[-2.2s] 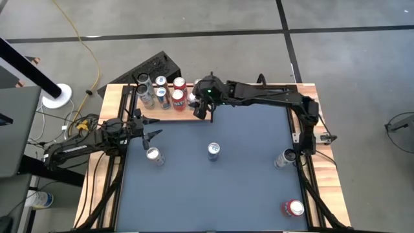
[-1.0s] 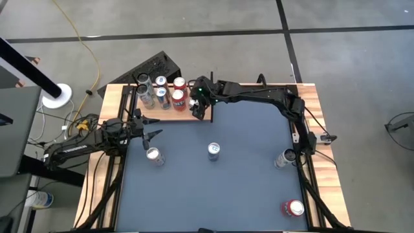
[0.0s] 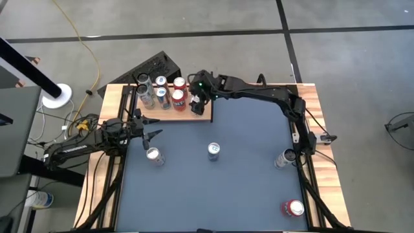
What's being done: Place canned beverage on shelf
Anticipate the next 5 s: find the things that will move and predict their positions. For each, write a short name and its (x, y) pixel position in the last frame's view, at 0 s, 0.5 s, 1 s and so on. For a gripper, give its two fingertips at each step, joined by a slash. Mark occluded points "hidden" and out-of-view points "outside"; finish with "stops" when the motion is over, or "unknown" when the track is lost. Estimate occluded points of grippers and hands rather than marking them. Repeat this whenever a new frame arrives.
robot's right gripper: (190, 104)/(195, 90) (185, 111)/(189, 96) (187, 121)/(188, 112) (190, 114)/(190, 114) (191, 109)/(191, 109) (195, 105)/(195, 105) (198, 101)/(198, 101) (190, 106)/(190, 106) (176, 108)/(176, 108) (173, 107)/(173, 107) (175, 102)/(175, 102)

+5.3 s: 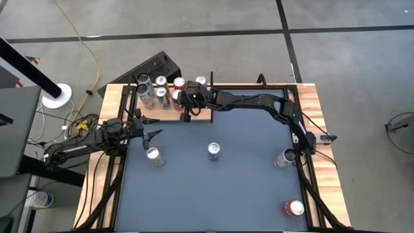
robot's right gripper: (175, 102)/(175, 102) (176, 104)/(176, 104) (182, 114)/(182, 114) (205, 138)/(205, 138) (229, 179)/(229, 179) (242, 208)/(242, 208) (245, 212)/(245, 212) (243, 210)/(243, 210) (240, 209)/(240, 209) (230, 192)/(230, 192) (226, 187)/(226, 187)

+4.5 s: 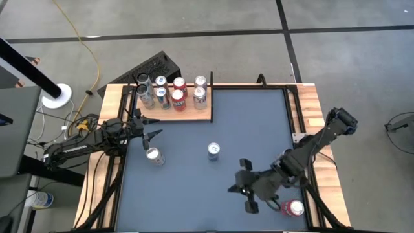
robot's left gripper: (160, 121)/(162, 130) (160, 121)/(162, 130) (160, 121)/(162, 130) (160, 121)/(162, 130) (160, 121)/(162, 130) (160, 121)/(162, 130) (160, 121)/(162, 130) (160, 121)/(162, 130) (161, 126)/(162, 132) (157, 127)/(157, 134) (163, 133)/(163, 140)
robot's right gripper: (230, 192)/(230, 192) (226, 187)/(226, 187) (232, 184)/(232, 184) (263, 159)/(263, 159) (277, 151)/(277, 151) (270, 151)/(274, 146) (245, 154)/(248, 142) (245, 153)/(248, 141) (248, 152)/(252, 140) (247, 148)/(251, 136) (247, 153)/(252, 141)

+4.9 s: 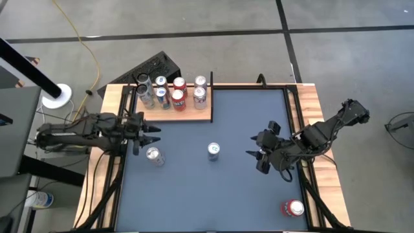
robot's left gripper: (161, 131)/(161, 138) (164, 134)/(164, 142) (164, 134)/(164, 142) (164, 135)/(164, 143) (164, 139)/(163, 148) (164, 141)/(162, 149) (164, 140)/(162, 149) (165, 137)/(164, 146) (150, 127)/(147, 136) stops
robot's right gripper: (247, 151)/(251, 139) (270, 152)/(277, 142) (274, 156)/(285, 153) (281, 165)/(294, 164) (281, 168)/(294, 168) (276, 161)/(288, 162) (275, 160)/(284, 153) (272, 157)/(277, 147) (272, 156)/(274, 145) (272, 156)/(273, 145) (269, 157)/(267, 145)

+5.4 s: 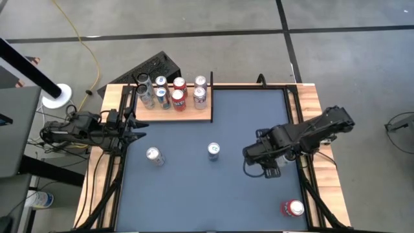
tall white can with black top: (285, 159) hidden hidden (285, 159) (285, 159) (284, 161) (276, 165) (267, 168) (274, 170) hidden (282, 168)
robot's right gripper: (265, 163)/(263, 151) (280, 162)/(279, 150) (286, 161)/(285, 149) (290, 160)/(290, 148) (291, 159)/(292, 148) (292, 161)/(293, 150) (285, 162)/(287, 153) (268, 163)/(268, 154) (247, 170)/(247, 163) (279, 171)/(280, 163) (282, 174)/(282, 158)

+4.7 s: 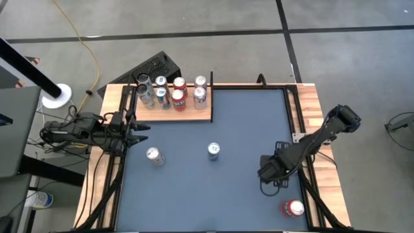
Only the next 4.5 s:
tall white can with black top: hidden (282, 168) (279, 167) (247, 167) (216, 167) (184, 168) (177, 164) (172, 163) stops
robot's left gripper: (150, 129)/(148, 137) (151, 129)/(148, 137) (151, 130)/(149, 138) (151, 131)/(149, 139) (152, 133)/(150, 140) (153, 135)/(152, 140) (162, 141)/(160, 147) (167, 143)/(163, 152) (176, 144)/(171, 155) (178, 147)/(174, 156)
robot's right gripper: (280, 172)/(281, 160) (282, 174)/(281, 158) (276, 174)/(274, 163) (251, 174)/(249, 166) (217, 175)/(212, 168) (187, 168)/(180, 167) (180, 163)/(172, 164) (176, 163)/(168, 165) stops

